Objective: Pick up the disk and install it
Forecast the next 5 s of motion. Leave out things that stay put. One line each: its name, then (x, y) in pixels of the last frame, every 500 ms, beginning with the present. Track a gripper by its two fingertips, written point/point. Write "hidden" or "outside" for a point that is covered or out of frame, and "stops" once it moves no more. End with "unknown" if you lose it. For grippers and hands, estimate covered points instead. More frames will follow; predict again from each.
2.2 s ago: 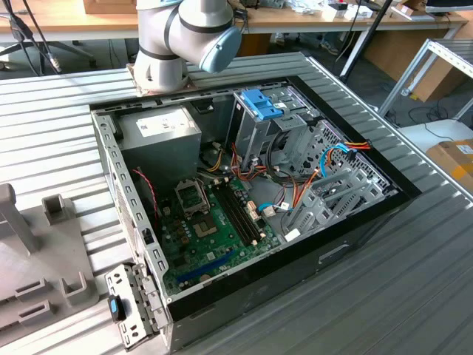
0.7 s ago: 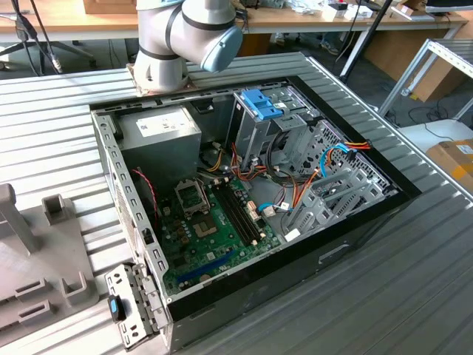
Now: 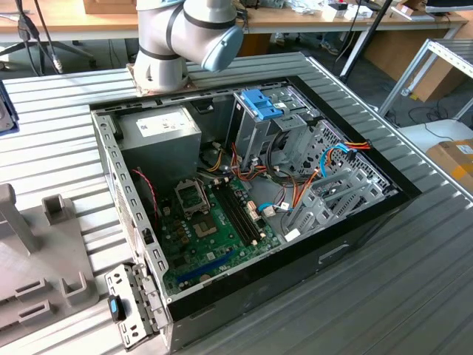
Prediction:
hard disk in blue caddy: (1, 100) (3, 87) (6, 78) (9, 74) (13, 71) (16, 67) (21, 64) (27, 63) (33, 62) (40, 62) (47, 61)
gripper: outside outside outside outside outside outside outside outside outside outside (6, 18)/(9, 32)

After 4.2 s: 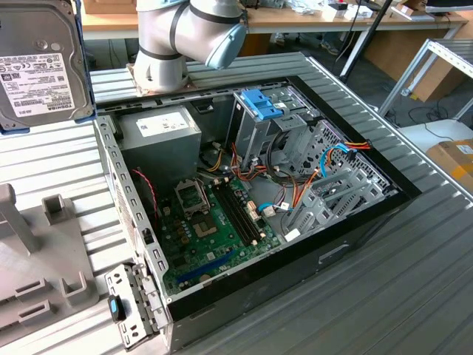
hard disk in blue caddy: (35, 62) (43, 61) (50, 61) (57, 60) (64, 59) (77, 58) (91, 57) (102, 56) (108, 57) (118, 57) (129, 56)
gripper: outside outside/(2, 32) (9, 18)/(12, 32) (17, 17)/(21, 31) (28, 17)/(32, 30) (42, 17)/(47, 30) (69, 16)/(74, 28) (74, 16)/(80, 28) (80, 16)/(86, 29) (92, 16)/(99, 29) (104, 16)/(111, 28)

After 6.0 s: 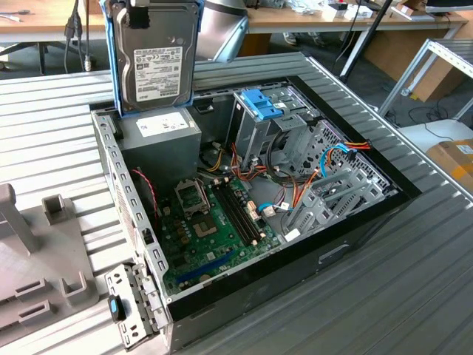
hard disk in blue caddy: (152, 55) (164, 54) (177, 53) (190, 52) (199, 51) (208, 50) (217, 49) (225, 49) (233, 51) (239, 55) (246, 59)
gripper: (129, 16)/(136, 27) (141, 15)/(149, 27) (160, 15)/(169, 26) (170, 15)/(179, 26) (182, 15)/(191, 25) (195, 14)/(204, 25) (203, 14)/(213, 25) (211, 14)/(221, 24) (219, 15)/(229, 25) (228, 20)/(238, 31) (233, 24)/(243, 35)

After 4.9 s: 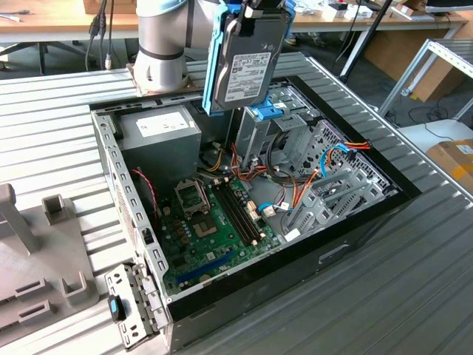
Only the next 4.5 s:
hard disk in blue caddy: (245, 58) (251, 61) (257, 64) (271, 70) (273, 70) (276, 74) (281, 77) (284, 80) (287, 83) (290, 85)
gripper: (232, 23)/(242, 34) (236, 25)/(246, 36) (242, 28)/(253, 39) (261, 36)/(272, 48) (261, 36)/(273, 48) (264, 38)/(276, 50) (271, 43)/(283, 55) (276, 47)/(289, 60) (280, 51)/(293, 63) (280, 51)/(293, 64)

